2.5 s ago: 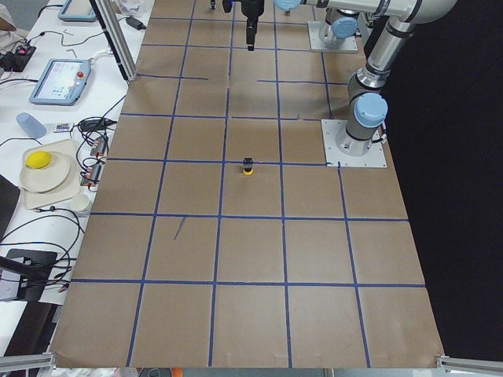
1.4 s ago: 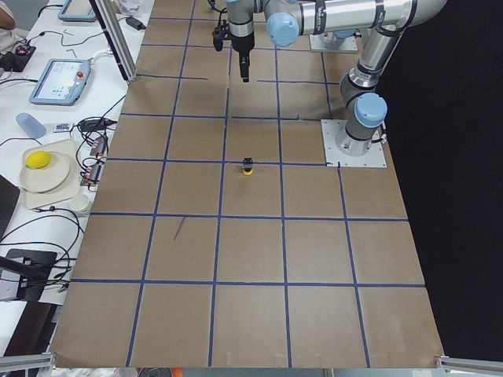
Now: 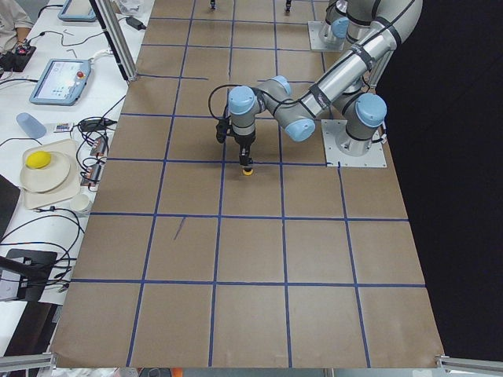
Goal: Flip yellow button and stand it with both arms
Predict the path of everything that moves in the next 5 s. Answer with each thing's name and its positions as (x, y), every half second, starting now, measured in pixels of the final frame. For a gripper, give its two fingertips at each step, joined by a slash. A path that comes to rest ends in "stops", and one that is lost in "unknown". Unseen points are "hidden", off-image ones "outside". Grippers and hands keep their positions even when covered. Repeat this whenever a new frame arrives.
robot's left gripper: (246, 164)/(248, 145) (248, 172)/(250, 154) (248, 168)/(249, 160) (244, 146)/(245, 138) (249, 95)/(249, 87) (254, 42)/(255, 34) (260, 4)/outside outside outside stops

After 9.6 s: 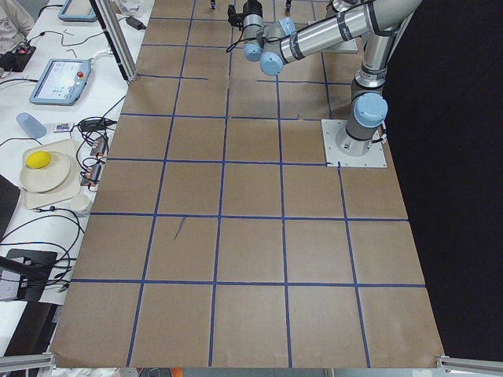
robot's left gripper: outside outside outside outside outside outside (235, 5)/outside (236, 24)/(234, 4) (233, 34)/(235, 18) (227, 57)/(228, 40) (234, 65)/(235, 48)

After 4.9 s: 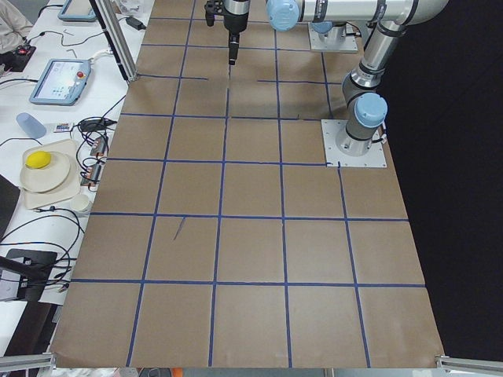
robot's left gripper: (232, 65)/(233, 48) (243, 66)/(242, 49) (256, 63)/(254, 46) (258, 62)/(256, 46) (238, 62)/(236, 46) (232, 56)/(231, 40) (235, 57)/(234, 41) (235, 57)/(234, 41) stops
robot's right gripper: outside outside outside outside (249, 4)/outside (251, 3)/outside (253, 4)/outside outside outside outside outside

